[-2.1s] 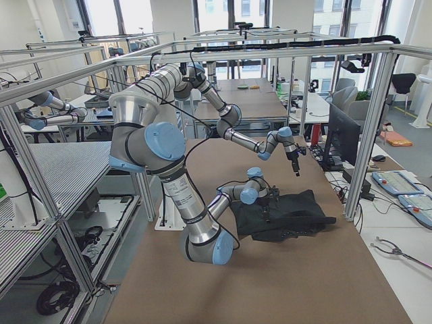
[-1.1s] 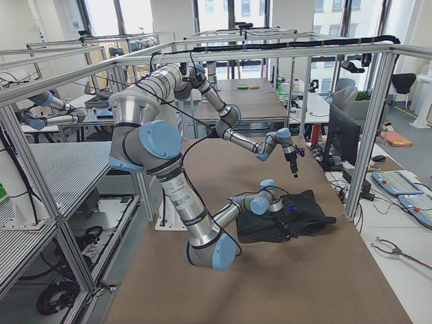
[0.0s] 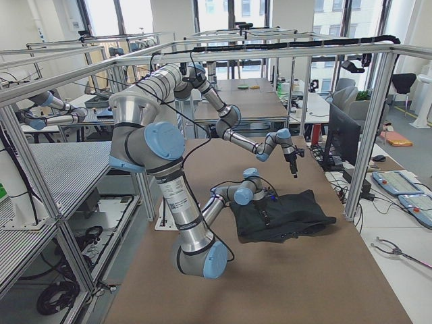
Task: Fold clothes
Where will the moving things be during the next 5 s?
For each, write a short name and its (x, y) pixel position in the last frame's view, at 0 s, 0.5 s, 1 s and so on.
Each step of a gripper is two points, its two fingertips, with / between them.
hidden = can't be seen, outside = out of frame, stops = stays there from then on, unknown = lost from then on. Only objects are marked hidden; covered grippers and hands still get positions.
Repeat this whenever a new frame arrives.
left gripper: (269, 226)/(267, 221) (262, 226)/(260, 221) (255, 226)/(254, 221) (251, 225)/(250, 221) (252, 225)/(251, 223) (251, 229)/(250, 227) (250, 235)/(249, 233) (249, 240)/(247, 238) (247, 241)/(246, 238) (245, 241)/(244, 237) (250, 237)/(248, 231)
right gripper: (296, 178)/(295, 174) (296, 178)/(295, 174) (296, 178)/(294, 174) (296, 178)/(294, 174) (295, 179)/(294, 175) (295, 179)/(294, 175) (295, 179)/(294, 175) (295, 179)/(294, 175) (294, 179)/(293, 175) (293, 180)/(292, 176) (271, 186)/(270, 182)

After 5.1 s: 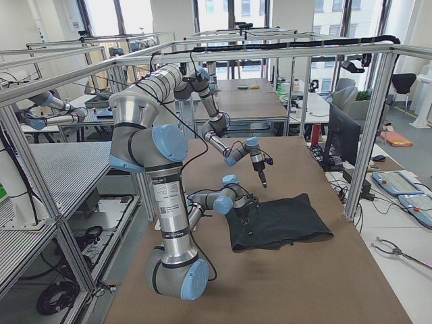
right gripper: (266, 188)/(265, 184) (242, 197)/(241, 193) (229, 202)/(228, 198) (226, 203)/(227, 199) (225, 204)/(226, 201) (225, 205)/(227, 202) (225, 205)/(227, 203) (226, 205)/(227, 203) (226, 205)/(227, 203) (226, 205)/(227, 203) (224, 200)/(225, 199)

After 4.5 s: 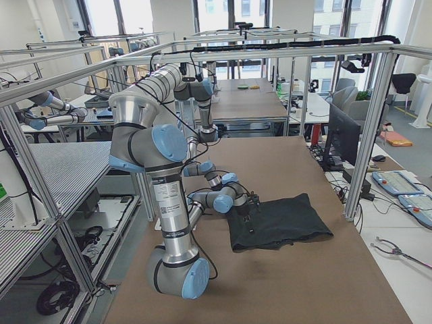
left gripper: (252, 234)/(250, 227) (252, 234)/(250, 227) (248, 231)/(245, 226) (242, 229)/(236, 225) (239, 231)/(233, 228) (237, 234)/(230, 232) (234, 237)/(227, 234) (232, 238)/(224, 235) (232, 238)/(226, 236) (233, 238)/(228, 237) (233, 235)/(231, 234)

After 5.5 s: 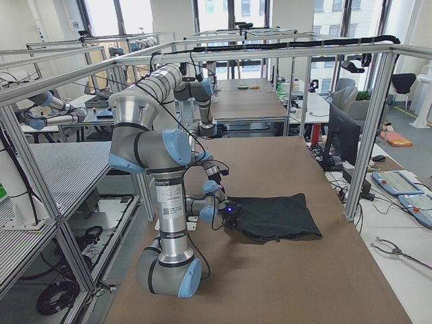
black garment: (270, 218) (266, 218) (262, 218) (261, 218) (265, 219) (269, 219) (271, 219) (274, 219) stops
left gripper: (233, 227)/(231, 227) (232, 223)/(230, 222) (232, 219)/(230, 218) (237, 216)/(235, 215) (253, 214)/(251, 214) (266, 214)/(264, 213) (272, 215)/(270, 214) (278, 217)/(276, 216) (284, 220)/(280, 219) (295, 237)/(291, 232) (306, 254)/(302, 246)
right gripper: (224, 194)/(225, 193) (228, 186)/(229, 184) (232, 177)/(234, 176) (241, 173)/(242, 172) (257, 178)/(258, 177) (271, 183)/(272, 181) (277, 185)/(279, 184) (284, 187)/(285, 186) (287, 187)/(288, 184) (284, 175)/(283, 171) (280, 162)/(279, 158)

